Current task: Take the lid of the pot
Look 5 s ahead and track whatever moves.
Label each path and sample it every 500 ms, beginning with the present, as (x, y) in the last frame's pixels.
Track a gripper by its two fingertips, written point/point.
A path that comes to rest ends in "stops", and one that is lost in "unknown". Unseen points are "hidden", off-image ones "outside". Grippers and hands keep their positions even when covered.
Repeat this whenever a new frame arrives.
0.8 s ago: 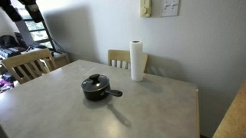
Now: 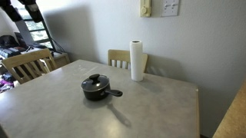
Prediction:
gripper: (40, 20)/(19, 20) (42, 21)/(21, 21) (68, 40)/(44, 38) (74, 52)/(53, 49) (78, 55)/(63, 51) (87, 68)/(77, 62) (87, 72)/(79, 67) (92, 77)/(87, 71) (98, 79)/(95, 73) (98, 82)/(95, 75) (96, 82)/(93, 78)

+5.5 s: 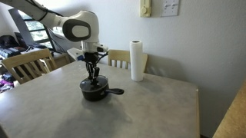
glass pot lid with black knob: (94, 83) (91, 80) (82, 73) (75, 77) (70, 80) (74, 83) (78, 83) (80, 83) stops
gripper: (94, 82)/(92, 79) (92, 77)/(89, 75) (84, 70)/(79, 69) (75, 74)/(69, 73) (72, 79)/(67, 78) (77, 81)/(72, 80) (80, 80)/(74, 80) (83, 82)/(78, 81) (84, 82)/(78, 82) (88, 80)/(78, 79) (86, 67)/(75, 66)

